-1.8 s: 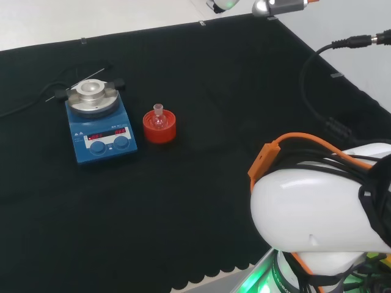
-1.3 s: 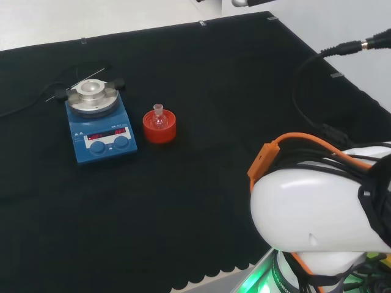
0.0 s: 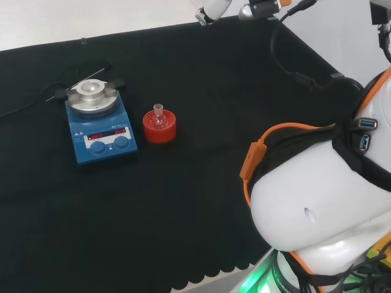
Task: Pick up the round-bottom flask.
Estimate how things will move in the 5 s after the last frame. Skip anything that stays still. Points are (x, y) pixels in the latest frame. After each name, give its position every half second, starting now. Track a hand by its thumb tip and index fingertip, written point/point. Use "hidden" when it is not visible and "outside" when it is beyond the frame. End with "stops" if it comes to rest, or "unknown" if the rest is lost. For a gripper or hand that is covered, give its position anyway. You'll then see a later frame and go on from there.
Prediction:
five-fingered robot hand: (200, 20)/(199, 0) (195, 20)/(194, 0) (191, 27)/(190, 0) (181, 36)/(180, 10) (174, 44)/(171, 17) (168, 52)/(163, 26) (163, 61)/(157, 36) (161, 68)/(155, 45) (164, 71)/(159, 47) (164, 71)/(160, 48) (161, 75)/(156, 52)

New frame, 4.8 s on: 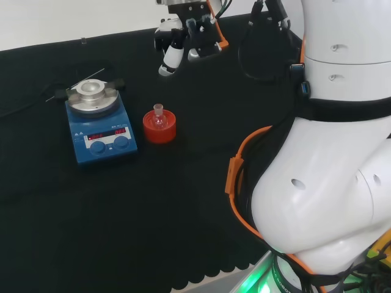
five-fingered robot hand: (162, 73)/(158, 49) (159, 78)/(154, 57) (158, 82)/(152, 60) (158, 89)/(153, 68) (157, 97)/(153, 78) (158, 104)/(153, 84) (155, 107)/(151, 87) (152, 110)/(148, 90) (154, 111)/(149, 92) (158, 113)/(153, 94) (164, 114)/(158, 95)

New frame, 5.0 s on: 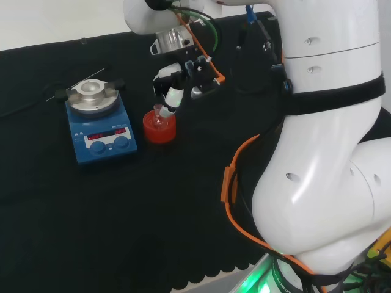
five-fingered robot hand: (164, 114)/(158, 95) (162, 115)/(156, 98) (164, 117)/(155, 101) (164, 117)/(156, 102) (164, 116)/(157, 103) (163, 116)/(157, 104) (161, 118)/(155, 106) (159, 118)/(154, 107) (156, 118)/(150, 108) stops

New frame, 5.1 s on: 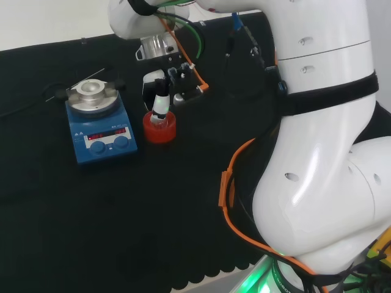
glass round-bottom flask: (159, 119) (159, 119) (159, 119) (159, 119) (159, 119) (158, 120) (158, 120) (158, 118) (157, 113) (157, 110) (156, 99)
five-fingered robot hand: (155, 120)/(150, 110) (155, 120)/(150, 110) (156, 120)/(151, 110) (157, 119)/(152, 109) (158, 120)/(153, 111) (156, 122)/(151, 113) (154, 120)/(150, 112) (155, 116)/(152, 109) (155, 110)/(151, 104) (155, 107)/(152, 101) (154, 95)/(150, 89)

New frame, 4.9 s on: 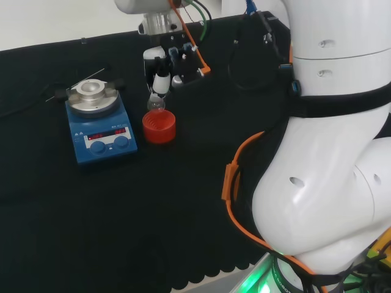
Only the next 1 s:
glass round-bottom flask: (156, 101) (155, 92) (156, 86)
five-fingered robot hand: (154, 97)/(150, 91) (153, 87)/(150, 81) (155, 82)/(152, 76)

